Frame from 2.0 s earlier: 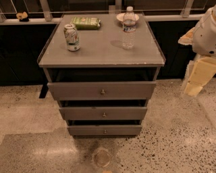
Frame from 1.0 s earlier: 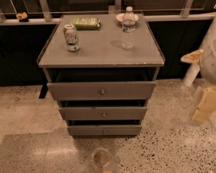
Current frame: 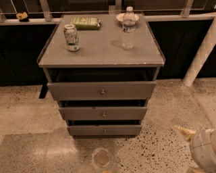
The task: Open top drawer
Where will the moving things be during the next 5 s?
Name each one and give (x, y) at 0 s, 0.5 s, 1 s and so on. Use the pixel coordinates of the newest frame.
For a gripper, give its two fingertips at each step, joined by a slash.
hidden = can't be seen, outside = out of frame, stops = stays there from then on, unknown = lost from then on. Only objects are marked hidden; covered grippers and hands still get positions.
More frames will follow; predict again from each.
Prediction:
robot gripper: (175, 126)/(185, 172) (160, 133)/(166, 172) (148, 129)/(150, 172) (142, 114)/(141, 161) (138, 109)/(137, 153) (133, 103)/(132, 144) (125, 88)/(123, 127) (124, 77)/(118, 114) (126, 77)/(117, 112) (127, 79)/(117, 113) (128, 79)/(117, 113)

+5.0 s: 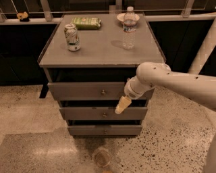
robot gripper: (128, 79)/(117, 113) (128, 79)/(117, 113) (125, 78)/(115, 110) (124, 79)/(115, 111) (125, 80)/(115, 112) (123, 83)/(116, 106) (121, 88)/(117, 99) (121, 89)/(118, 96) (121, 89)/(118, 96) stops

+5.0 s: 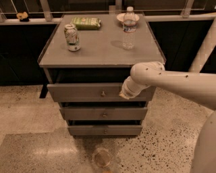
robot gripper: (122, 89)/(120, 95) (122, 88)/(120, 94) (122, 88)/(119, 93) (122, 88)/(120, 93) (122, 88)/(120, 93) (123, 88)/(121, 92) (123, 88)/(121, 92) (123, 88)/(121, 92) (123, 88)/(120, 93) (124, 84)/(119, 98) (123, 88)/(121, 92)

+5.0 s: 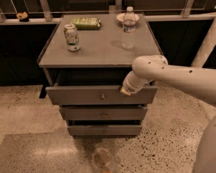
gray top drawer: (102, 81) (102, 81) (102, 81) (102, 81) (102, 81) (102, 81) (102, 82) (102, 83) (102, 84) stops
robot gripper: (123, 88)/(121, 92) (123, 87)/(120, 93) (124, 85)/(119, 97) (125, 81)/(117, 106) (128, 82)/(118, 112) (128, 83)/(120, 110) (127, 88)/(121, 104) (127, 91)/(124, 98) (127, 92)/(124, 99) stops

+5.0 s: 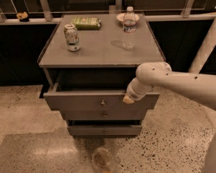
gray top drawer: (102, 85) (102, 86) (102, 87) (102, 88) (102, 89) (102, 89) (102, 89) (102, 89) (102, 90) stops
robot gripper: (127, 94)/(124, 101) (127, 94)/(124, 101) (127, 96)/(124, 103) (127, 96)/(124, 103) (128, 97)/(125, 104) (128, 97)/(125, 105) (128, 98)/(125, 105) (128, 98)/(125, 106) (128, 99)/(125, 107) (128, 100)/(125, 108) (128, 100)/(125, 108)

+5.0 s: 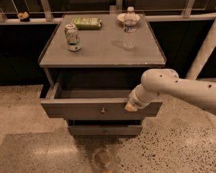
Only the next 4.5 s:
gray top drawer: (102, 91) (102, 92) (101, 94) (101, 95) (101, 96) (101, 96) (101, 97) (101, 98) (101, 99) (101, 100)
robot gripper: (128, 100)/(125, 108) (128, 102)/(125, 110) (128, 103)/(125, 112) (128, 105)/(126, 113) (128, 106)/(126, 114) (128, 107)/(126, 115) (128, 107)/(126, 116) (128, 108)/(126, 117) (129, 110)/(127, 119) (129, 111)/(127, 121)

